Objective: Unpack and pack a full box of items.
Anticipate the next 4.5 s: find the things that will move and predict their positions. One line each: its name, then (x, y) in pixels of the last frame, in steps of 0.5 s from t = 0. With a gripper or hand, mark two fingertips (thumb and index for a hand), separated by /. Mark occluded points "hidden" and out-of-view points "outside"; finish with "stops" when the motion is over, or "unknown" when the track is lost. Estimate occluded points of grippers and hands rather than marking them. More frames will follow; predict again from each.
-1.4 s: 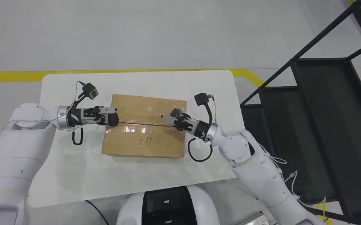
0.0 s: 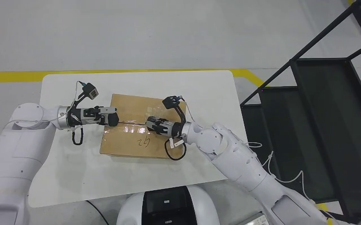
robot's left gripper: (118, 120)/(115, 109) (118, 120)/(115, 109) (91, 97)/(71, 84) (80, 100)/(57, 84) (78, 101)/(55, 85) (77, 102)/(55, 86) (79, 102)/(57, 86) (76, 94)/(54, 79) (76, 92)/(55, 74) (76, 92)/(55, 74)
robot's right gripper: (145, 123)/(145, 123) (140, 123)/(148, 121) (133, 125)/(153, 117) (115, 126)/(136, 115) (103, 131)/(125, 119) (96, 123)/(119, 112) (94, 117)/(117, 107) (148, 102)/(158, 100) (194, 92)/(198, 93) (194, 92)/(198, 93)

